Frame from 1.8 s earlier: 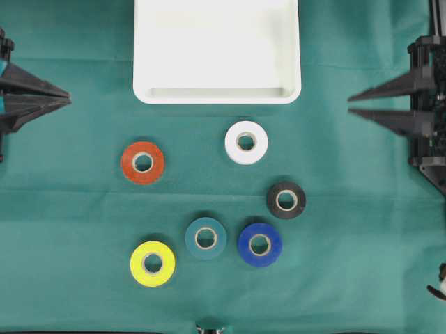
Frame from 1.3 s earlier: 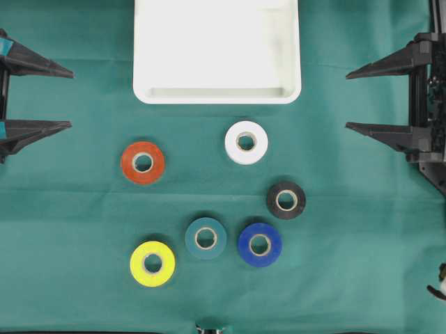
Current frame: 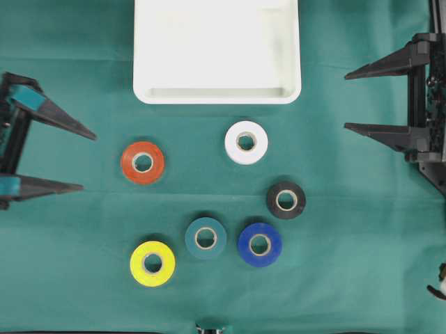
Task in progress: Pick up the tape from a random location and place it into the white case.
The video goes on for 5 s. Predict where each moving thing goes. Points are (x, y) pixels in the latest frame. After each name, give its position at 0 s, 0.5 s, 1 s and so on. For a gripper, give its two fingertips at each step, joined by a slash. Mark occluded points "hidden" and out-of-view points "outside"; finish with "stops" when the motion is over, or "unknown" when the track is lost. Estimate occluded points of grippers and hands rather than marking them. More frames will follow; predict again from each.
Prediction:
robot's left gripper: (97, 131)/(78, 194) (166, 167)/(145, 230) (218, 183)/(198, 247) (234, 189)/(214, 253) (230, 199)/(211, 260) (222, 200)/(204, 258) (223, 200)/(205, 258) (221, 201)/(204, 256) (219, 202)/(205, 251) (217, 203)/(203, 247) (212, 215)/(206, 235)
robot's right gripper: (351, 132)/(350, 71) (349, 133)/(347, 73) (348, 133)/(347, 73) (348, 133)/(346, 73) (347, 133)/(345, 73) (344, 134)/(342, 75) stops

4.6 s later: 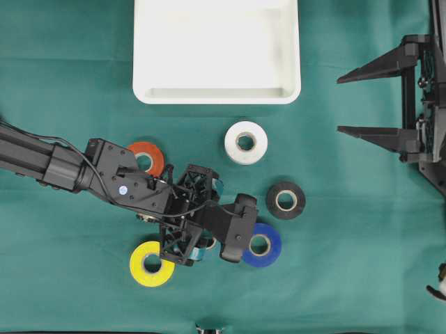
teal tape roll: (206, 238) (206, 238) (204, 238) (202, 239) (199, 238) (186, 236) (180, 235) (180, 235) (188, 211) (194, 164) (195, 80)
robot's left gripper: (217, 203)/(203, 247) (211, 220)/(207, 232) (210, 221)/(207, 230) (208, 220)/(205, 229) (207, 217)/(203, 228) (199, 213)/(195, 226) (191, 210)/(187, 223) (191, 210)/(187, 223) (192, 209)/(188, 222) (205, 132)/(204, 145) (200, 44)/(201, 56)

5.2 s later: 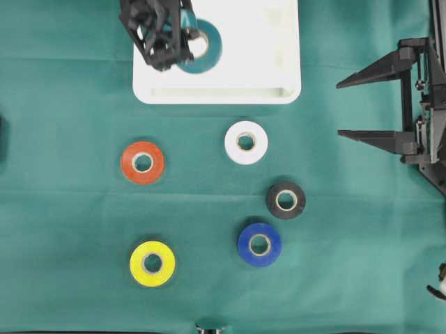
teal tape roll: (196, 46) (192, 35) (220, 29) (227, 25) (226, 25) (220, 41) (214, 49) (213, 52) (213, 57) stops
robot's left gripper: (194, 21)/(196, 32) (190, 11)/(193, 23) (221, 3)/(223, 14) outside/(229, 11) outside/(229, 11) (219, 19)/(221, 29) (213, 31)/(215, 40) (212, 34)/(215, 43) (207, 17)/(219, 58) (202, 10)/(215, 53) outside/(213, 23)

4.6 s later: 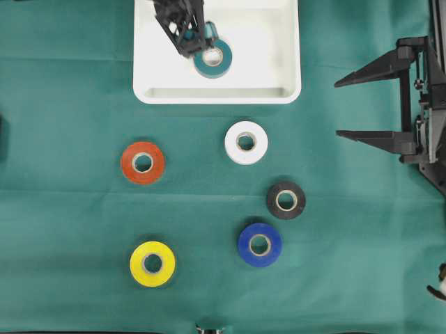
robot's left gripper: outside/(216, 44) outside/(214, 18) outside/(210, 16) (206, 27)/(210, 82) (205, 46)/(206, 102) (153, 35)/(155, 96) (89, 41)/(91, 103) (76, 63)/(79, 118) stops
robot's right gripper: (341, 137)/(339, 80) (341, 136)/(340, 79) (341, 136)/(340, 79) (341, 136)/(340, 79) (341, 136)/(340, 79) (342, 136)/(341, 78) (342, 136)/(341, 78) (342, 137)/(340, 79) (341, 139)/(339, 82) (339, 167)/(332, 111) (313, 169)/(306, 114)

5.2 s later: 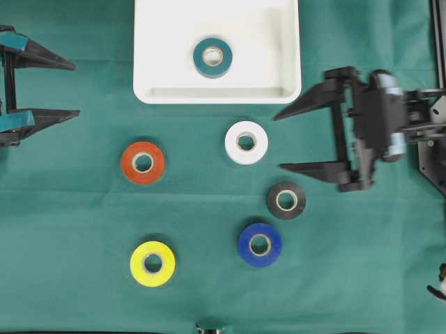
robot's right gripper: (287, 172)/(280, 116) (199, 183)/(193, 125) (130, 188)/(125, 129) (123, 189)/(119, 130) (127, 187)/(127, 132) (135, 182)/(136, 129) (137, 182)/(138, 129) (137, 182)/(138, 129) (138, 183)/(139, 131) (139, 192)/(140, 144) (143, 200)/(146, 156)

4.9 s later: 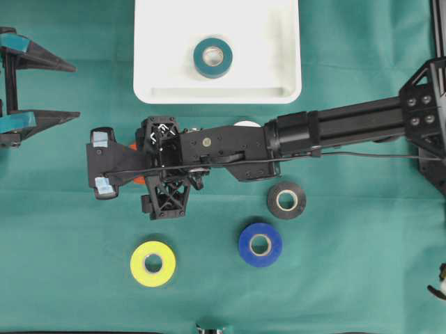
red tape roll: (143, 163) (143, 163) (143, 163) (143, 160) (140, 153) (138, 147) (133, 140) (128, 132) stops
robot's right gripper: (143, 200)/(145, 154) (144, 203)/(146, 160) (143, 202)/(146, 160) (144, 185)/(145, 168) (145, 185)/(147, 168) (136, 178)/(138, 159) (130, 167)/(132, 147) (124, 162)/(125, 141) stops

